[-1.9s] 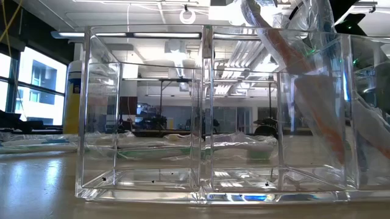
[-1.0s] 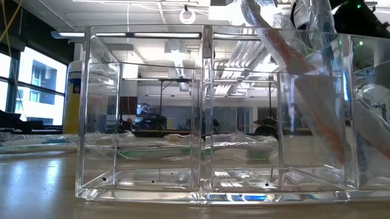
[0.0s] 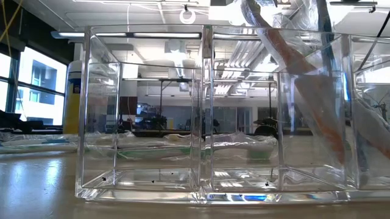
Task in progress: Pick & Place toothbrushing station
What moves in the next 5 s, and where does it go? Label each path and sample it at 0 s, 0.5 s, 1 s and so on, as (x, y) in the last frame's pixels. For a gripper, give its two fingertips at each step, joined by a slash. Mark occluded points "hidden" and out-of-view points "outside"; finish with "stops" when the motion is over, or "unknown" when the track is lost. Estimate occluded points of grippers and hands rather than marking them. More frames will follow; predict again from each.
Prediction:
clear acrylic organizer: (239, 114) (239, 114) (239, 114) (239, 114) (239, 114) (252, 115) (283, 118) (298, 119) stops
teal mouthwash bottle: hidden hidden hidden hidden (253, 44) (280, 50) (311, 57) (327, 82) (335, 100) (339, 105) (341, 108)
wrapped orange toothbrush: (301, 76) (301, 76) (301, 76) (301, 76) (301, 76) (311, 79) (331, 82) (341, 85) (343, 86) (345, 85) (346, 85)
wrapped blue toothbrush: (334, 76) (334, 76) (334, 76) (334, 76) (334, 76) (351, 78) (375, 74) (386, 70) stops
right gripper: outside outside outside outside (259, 18)/(295, 28) (281, 26)/(319, 35) (304, 36)/(345, 44) (318, 59)/(358, 67) (321, 69)/(366, 74) (319, 63)/(373, 66) (317, 60)/(377, 60)

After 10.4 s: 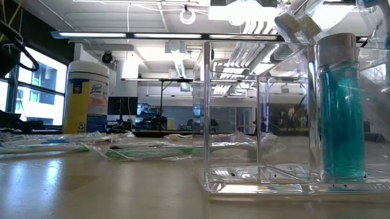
clear acrylic organizer: (300, 119) (300, 119) (300, 119) (300, 119) (300, 119) (300, 119) (300, 119) (300, 119) (297, 119) (290, 118) (281, 118)
teal mouthwash bottle: (341, 108) (341, 108) (341, 108) (341, 108) (341, 108) (341, 108) (341, 108) (341, 108) (337, 108) (324, 108) (312, 108)
teal mouthwash bottle: hidden hidden hidden hidden hidden hidden hidden (298, 11) (278, 31) (263, 50) (254, 57)
wrapped orange toothbrush: (346, 85) (346, 85) (346, 85) (346, 85) (346, 85) (346, 85) (346, 85) (346, 85) (344, 86) (338, 88) (331, 89)
wrapped blue toothbrush: (386, 67) (386, 67) (386, 67) (386, 67) (386, 67) (386, 67) (386, 67) (386, 67) (384, 69) (378, 74) (371, 77)
left gripper: outside outside outside outside outside outside outside outside (273, 48)/(293, 31) (258, 67)/(276, 51) (249, 76)/(269, 57)

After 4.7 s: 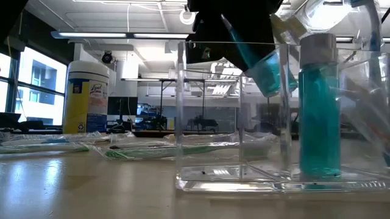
clear acrylic organizer: (286, 118) (278, 118) stops
teal mouthwash bottle: (319, 108) (308, 108) stops
teal mouthwash bottle: (257, 57) (252, 57) (265, 100) (270, 109) stops
wrapped blue toothbrush: (375, 77) (367, 78) stops
left gripper: (252, 74)/(269, 60) (246, 77)/(268, 56) (249, 74)/(279, 53) (258, 54)/(283, 28) (230, 36)/(247, 12) (181, 30)/(191, 13) outside outside outside outside outside

